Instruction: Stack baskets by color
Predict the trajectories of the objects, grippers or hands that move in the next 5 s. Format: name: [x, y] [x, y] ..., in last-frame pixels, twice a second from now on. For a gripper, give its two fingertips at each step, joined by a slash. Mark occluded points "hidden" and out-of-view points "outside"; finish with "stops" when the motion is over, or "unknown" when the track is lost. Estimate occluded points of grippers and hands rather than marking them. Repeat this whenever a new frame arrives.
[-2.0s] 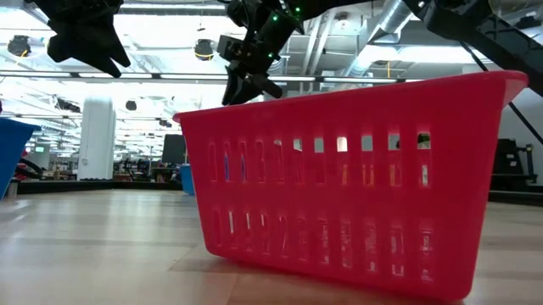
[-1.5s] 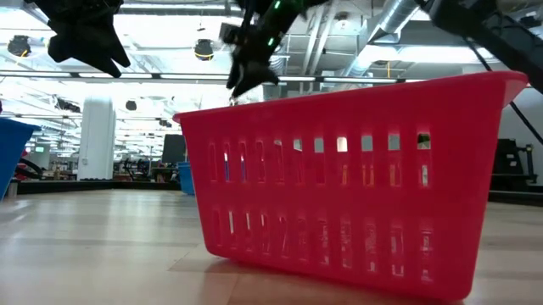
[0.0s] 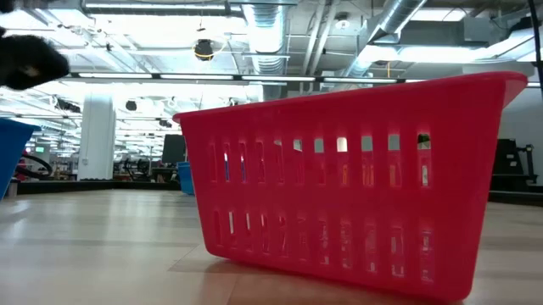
blue plastic basket: [8, 154] [16, 168] [97, 169] [193, 113] [214, 59] [199, 26] [199, 15] [202, 16] [205, 19] [215, 19] [218, 46]
robot's left gripper: outside outside [63, 175]/[63, 175] [181, 113]/[181, 113] [180, 52]/[180, 52] [169, 21]/[169, 21] [175, 26]/[175, 26] [178, 24]/[178, 24] [181, 26]/[182, 26] [185, 31]/[203, 22] outside
robot's right gripper: outside outside outside [270, 5]/[288, 11] [285, 14]/[305, 16] outside outside outside/[233, 6] [226, 3]/[227, 3] [233, 1]/[233, 1] [239, 39]/[239, 39]

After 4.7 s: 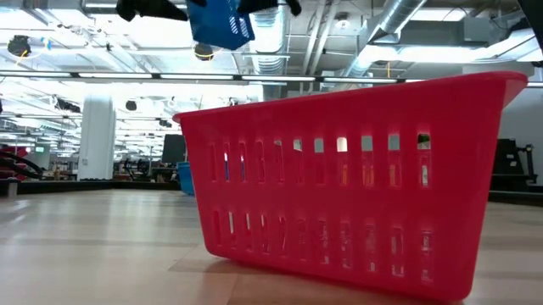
blue plastic basket: [220, 19] [218, 64] [218, 115] [219, 131] [220, 138] [221, 140] [219, 166] [220, 173] stops
robot's left gripper: [188, 18]/[204, 5] outside outside outside outside outside outside outside [158, 11]/outside stops
robot's right gripper: [239, 11]/[239, 11] [234, 61]/[234, 61] [233, 117]/[233, 117] [241, 130]/[241, 130] [243, 133]/[243, 134] [242, 132]/[244, 135] [242, 132]/[246, 137] [252, 121]/[261, 131] [325, 72]/[330, 82] [366, 13]/[373, 29] [441, 33]/[453, 49]

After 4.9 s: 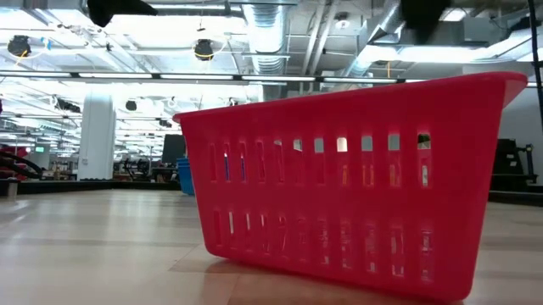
red plastic basket: [352, 182] [352, 182] [352, 182] [352, 182] [392, 188] [378, 183] [344, 171] [310, 159] [285, 151] [290, 155] [291, 158]
robot's left gripper: [156, 14]/outside [155, 14]/outside [153, 18]/outside [153, 18]/outside [153, 18]/outside [154, 18]/outside [153, 21]/outside [151, 24]/outside [149, 27]/[155, 4] stops
robot's right gripper: [417, 33]/[427, 47] [445, 62]/[476, 71] [452, 93]/[501, 97] [459, 131]/[518, 133] [455, 192]/[493, 191] [385, 164]/[386, 164] [311, 85]/[311, 85] [294, 112]/[295, 112] [289, 147]/[289, 147] [296, 149]/[297, 149] [297, 149]/[300, 150]

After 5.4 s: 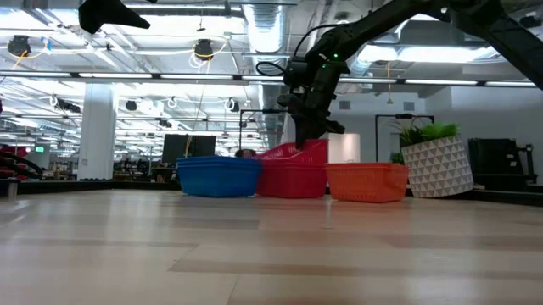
red plastic basket: [292, 160] [292, 161] [292, 167] [293, 175] stops
orange plastic basket: hidden hidden hidden hidden hidden hidden hidden [473, 140] [411, 114] [378, 112] [366, 125]
robot's right gripper: [295, 148]/[301, 151] [296, 153]/[304, 156] [298, 154]/[301, 155] [334, 139]/[338, 141] [422, 81]/[430, 86] outside outside outside [412, 94]/[412, 94] [391, 102]/[392, 102] [388, 127]/[390, 129]

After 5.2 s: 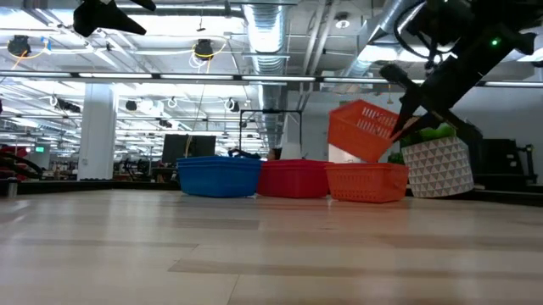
orange plastic basket: [364, 131] [371, 144] [367, 169] [367, 174] stops
robot's left gripper: [145, 33]/[154, 12] [145, 33]/[154, 12] [145, 33]/[154, 12] [147, 31]/[156, 9] [144, 35]/[150, 15] [135, 8]/outside [123, 48]/[120, 25] [129, 82]/[127, 63] [136, 96]/[129, 75] stops
robot's right gripper: [388, 136]/[391, 139] [392, 147]/[397, 151] [388, 144]/[403, 156] [355, 69]/[364, 88] outside/[369, 1] outside [424, 24]/[415, 42] [422, 56]/[414, 71] [422, 73]/[414, 87] [424, 96]/[417, 106] [425, 98]/[417, 108]

